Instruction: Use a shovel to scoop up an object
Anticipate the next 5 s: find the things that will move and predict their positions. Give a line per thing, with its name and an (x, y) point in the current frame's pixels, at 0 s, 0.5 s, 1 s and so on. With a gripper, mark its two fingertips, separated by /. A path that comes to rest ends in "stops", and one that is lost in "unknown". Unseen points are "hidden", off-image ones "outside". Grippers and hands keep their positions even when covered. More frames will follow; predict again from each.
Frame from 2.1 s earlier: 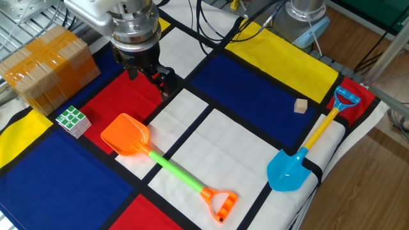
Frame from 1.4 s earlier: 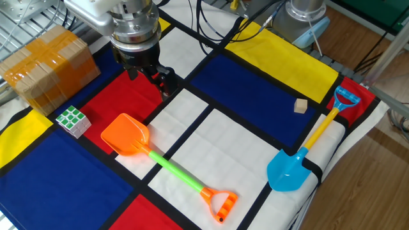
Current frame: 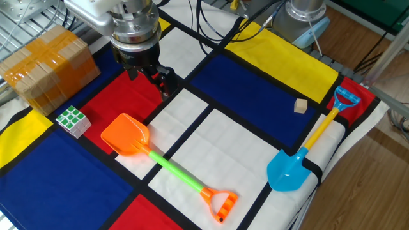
black two-finger gripper: (133, 79)/(166, 101) (136, 88)/(158, 103) (135, 100)/(148, 108) (134, 101)/(147, 109) (132, 101)/(146, 109) (134, 102)/(149, 109) (135, 100)/(151, 106) (130, 98)/(146, 104) (126, 95)/(142, 101) (126, 95)/(143, 102) (130, 102)/(146, 107)

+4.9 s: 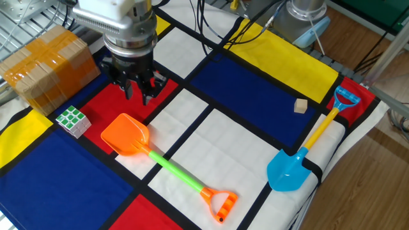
black two-finger gripper: (129, 99)/(145, 105) (132, 111)/(149, 116) (134, 113)/(151, 117) (137, 110)/(154, 113) (145, 127)/(162, 130) (150, 138)/(174, 139) (159, 136)/(180, 135) (173, 133)/(178, 132) (170, 133)/(175, 132) (166, 142)/(171, 142) (167, 141)/(173, 140)

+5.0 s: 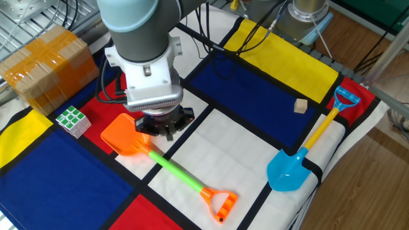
black two-finger gripper: (167, 141)/(173, 140) (153, 148)/(175, 143) (152, 149)/(176, 141) (152, 149)/(177, 138) (158, 155)/(183, 141) (161, 163)/(185, 145) (162, 166)/(186, 146) (162, 169)/(185, 148) (161, 175)/(183, 153) stops

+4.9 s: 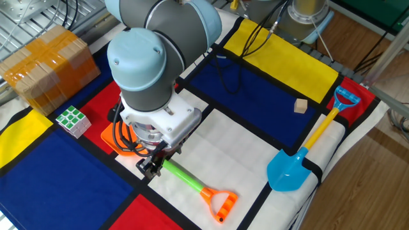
black two-finger gripper: (159, 176)/(180, 153) (161, 177)/(181, 154) (165, 184)/(186, 161) (168, 187)/(189, 164) (169, 187)/(190, 165) (169, 185)/(189, 162) (167, 183)/(187, 160) (166, 181)/(186, 158) (167, 181)/(186, 159) (167, 181)/(186, 160) (171, 177)/(182, 164)

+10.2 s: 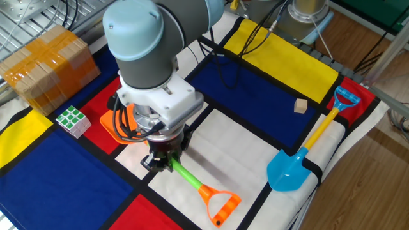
orange toy shovel with green shaft: (167, 158) (169, 157) (171, 171) (169, 177) (164, 177) (158, 179) (153, 180) (148, 179) (146, 175) (144, 171) (138, 166)
black two-finger gripper: (170, 169)/(178, 161) (173, 169)/(180, 161) (175, 181)/(182, 173) (172, 187)/(179, 179) (166, 187)/(174, 179) (162, 188)/(169, 180) (156, 190)/(163, 181) (151, 189)/(158, 181) (149, 185)/(156, 177) (147, 180)/(153, 172) (141, 176)/(148, 167)

